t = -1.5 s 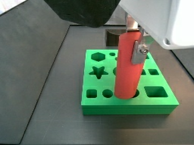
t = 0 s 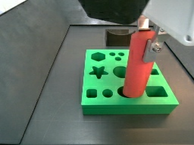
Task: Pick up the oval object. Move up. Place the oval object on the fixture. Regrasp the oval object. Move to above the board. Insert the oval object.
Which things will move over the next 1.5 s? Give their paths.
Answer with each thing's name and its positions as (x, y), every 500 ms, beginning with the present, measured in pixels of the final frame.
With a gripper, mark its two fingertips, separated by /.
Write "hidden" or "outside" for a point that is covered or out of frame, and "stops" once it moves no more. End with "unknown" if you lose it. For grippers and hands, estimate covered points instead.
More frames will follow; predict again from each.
red oval peg: (140, 64) (136, 62) (130, 64) (125, 66)
green shape board: (125, 81) (125, 80) (123, 79) (121, 78)
gripper: (147, 61)/(140, 51) (143, 59)/(136, 49) (133, 59)/(129, 50) (128, 73)/(125, 62)

